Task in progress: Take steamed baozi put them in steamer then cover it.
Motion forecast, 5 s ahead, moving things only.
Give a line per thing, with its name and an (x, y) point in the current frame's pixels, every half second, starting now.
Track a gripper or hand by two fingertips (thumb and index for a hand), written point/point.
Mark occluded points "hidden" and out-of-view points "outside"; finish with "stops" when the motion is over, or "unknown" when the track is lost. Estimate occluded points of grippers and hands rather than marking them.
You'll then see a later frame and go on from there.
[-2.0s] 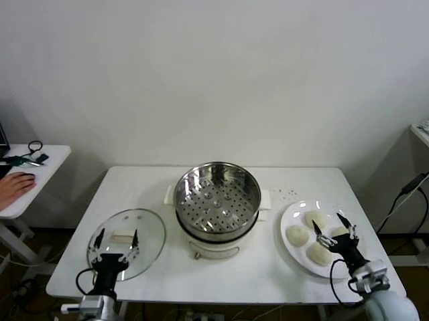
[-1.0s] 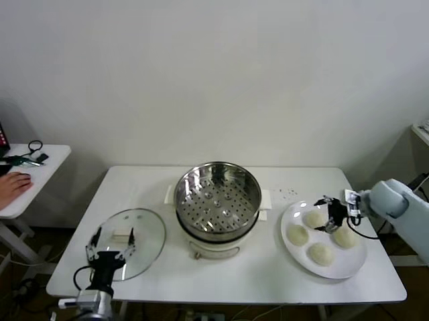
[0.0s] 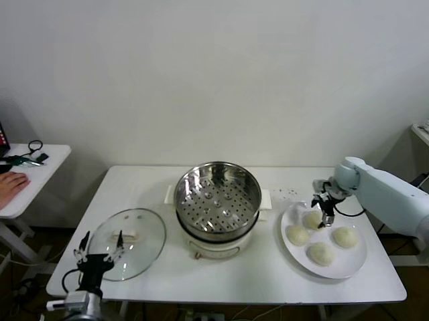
white baozi: (314, 220) (311, 210) (307, 199) (299, 182) (256, 162) (225, 173) (216, 185) stops
human hand: (2, 175)/(15, 173) (2, 175)/(16, 173) (2, 175)/(16, 173) (2, 175)/(16, 173) (6, 175)/(21, 173) (9, 175)/(24, 173) (9, 175)/(25, 173) (5, 175)/(20, 173) (3, 175)/(17, 173) stops
robot's left gripper: (90, 230)/(121, 229) (86, 231)/(118, 230) (85, 233)/(117, 231) (88, 235)/(120, 234) (90, 238)/(121, 238) (88, 239)/(120, 239) (90, 241)/(122, 241) (89, 242)/(120, 242) (87, 241)/(119, 241) (95, 238)/(126, 239) (91, 237)/(123, 237)
robot's right gripper: (316, 209)/(323, 230) (315, 213)/(321, 230) (313, 205)/(320, 222) (288, 167)/(301, 182) (237, 158)/(256, 166) (212, 177)/(232, 179) (211, 186)/(230, 186) (209, 187)/(233, 187) (214, 172)/(239, 176) (256, 159)/(273, 179) (297, 190)/(305, 213)

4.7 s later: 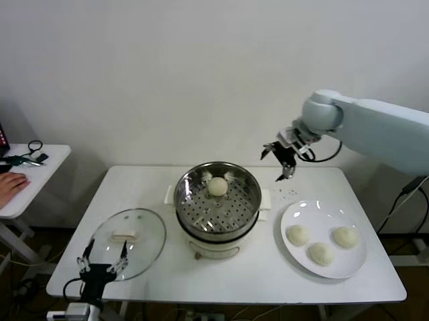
white baozi: (297, 235) (297, 235) (297, 235) (297, 235) (297, 233) (298, 219) (286, 181) (243, 167) (210, 184) (199, 201) (198, 205)
human hand: (1, 176)/(15, 173) (2, 175)/(16, 173) (5, 175)/(20, 172) (6, 175)/(21, 172) (3, 174)/(17, 172) (3, 174)/(18, 171) (8, 175)/(24, 172) stops
robot's left gripper: (95, 237)/(126, 239) (89, 238)/(121, 239) (87, 243)/(119, 243) (87, 244)/(119, 244) (87, 243)/(119, 243) (91, 245)/(123, 245) (103, 243)/(134, 244) (111, 244)/(142, 247) stops
robot's right gripper: (276, 167)/(288, 190) (303, 203)/(311, 226) (305, 222)/(313, 245) (299, 226)/(307, 248) (298, 227)/(305, 246) (302, 208)/(308, 227) (284, 164)/(289, 183) (237, 158)/(241, 177) (208, 182)/(212, 201) (201, 197)/(205, 215) (203, 192)/(208, 215)

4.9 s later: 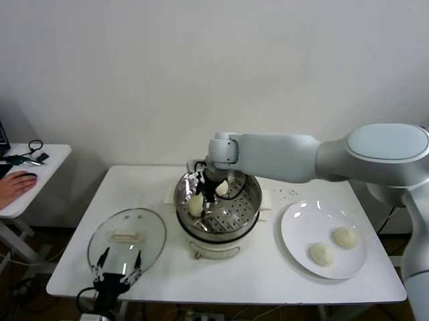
white baozi: (321, 254) (321, 254) (321, 254) (321, 254) (321, 254) (320, 253) (320, 251) (311, 212) (276, 171) (239, 193) (224, 215)
robot's right gripper: (201, 195)/(207, 217) (228, 178)/(236, 200) (282, 189)/(291, 213) (311, 223)/(321, 247) (322, 241)/(331, 265) (320, 244)/(329, 267) (319, 243)/(328, 262) (302, 198)/(318, 213) (260, 171)/(282, 178) (226, 196)/(248, 197) (216, 221)/(237, 218)

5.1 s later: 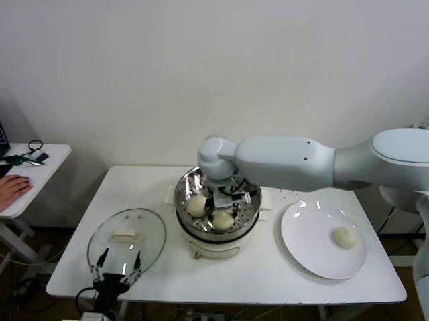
white baozi: (345, 237) (345, 237) (345, 237) (345, 237) (345, 237) (345, 237) (345, 237) (343, 234) (316, 195) (283, 187) (248, 187)
robot's left gripper: (110, 246)/(140, 249) (110, 245)/(141, 248) (110, 243)/(141, 246) (111, 243)/(142, 247) (111, 245)/(142, 248) (111, 246)/(142, 249) (111, 247)/(141, 250) (111, 247)/(142, 250) (114, 248)/(145, 251) (121, 250)/(151, 254) (120, 248)/(151, 252)
robot's right gripper: (214, 222)/(236, 220) (211, 220)/(238, 218) (231, 186)/(257, 196) (286, 172)/(301, 194) (328, 204)/(339, 228) (346, 224)/(356, 247) (344, 229)/(353, 252) (343, 228)/(351, 249) (317, 189)/(322, 209) (269, 157)/(273, 177) (237, 173)/(241, 193)

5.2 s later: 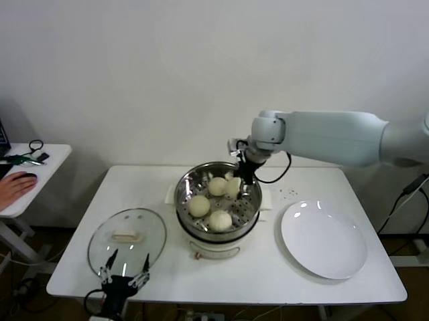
white baozi: (235, 187) (238, 198) stops
robot's left gripper: (119, 248)/(150, 252) (118, 248)/(148, 252) (117, 249)/(148, 253) (114, 247)/(144, 251) (107, 241)/(139, 245) (103, 233)/(136, 237) (97, 222)/(129, 230) (114, 216)/(128, 234) (122, 220)/(126, 238) (125, 216)/(127, 233) (125, 211)/(127, 228)
robot's right gripper: (238, 181)/(242, 201) (240, 190)/(244, 210) (239, 189)/(244, 211) (240, 172)/(245, 194) (247, 156)/(247, 181) (273, 149)/(261, 171) (296, 152)/(276, 168) (319, 174)/(297, 183) (333, 191)/(309, 198) (338, 194)/(314, 201) (339, 197)/(314, 204)

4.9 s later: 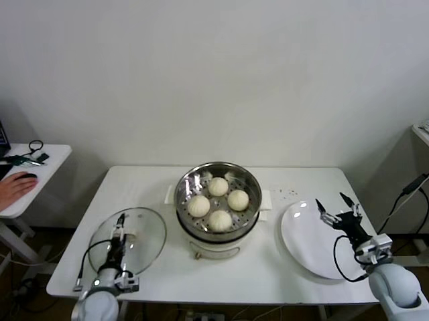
glass lid with white handle: (127, 243) (128, 241) (126, 241) (120, 238) (112, 230) (110, 217) (146, 205) (183, 198) (211, 192) (217, 194) (218, 197)
robot's left gripper: (125, 213)/(127, 230) (126, 208)/(130, 223) (127, 215)/(129, 221) (126, 214)/(127, 216) (114, 206)/(115, 208) (106, 189)/(107, 191) (146, 178)/(147, 179) (181, 170)/(182, 172) (212, 162)/(212, 164) (220, 168)/(220, 170) (221, 169)/(221, 171)
robot's right gripper: (339, 196)/(314, 202) (337, 199)/(312, 206) (333, 200)/(309, 207) (334, 200)/(310, 207) (331, 197)/(307, 205) (325, 196)/(302, 205) (323, 198)/(300, 206) (324, 201)/(301, 209) (329, 205)/(306, 212) stops

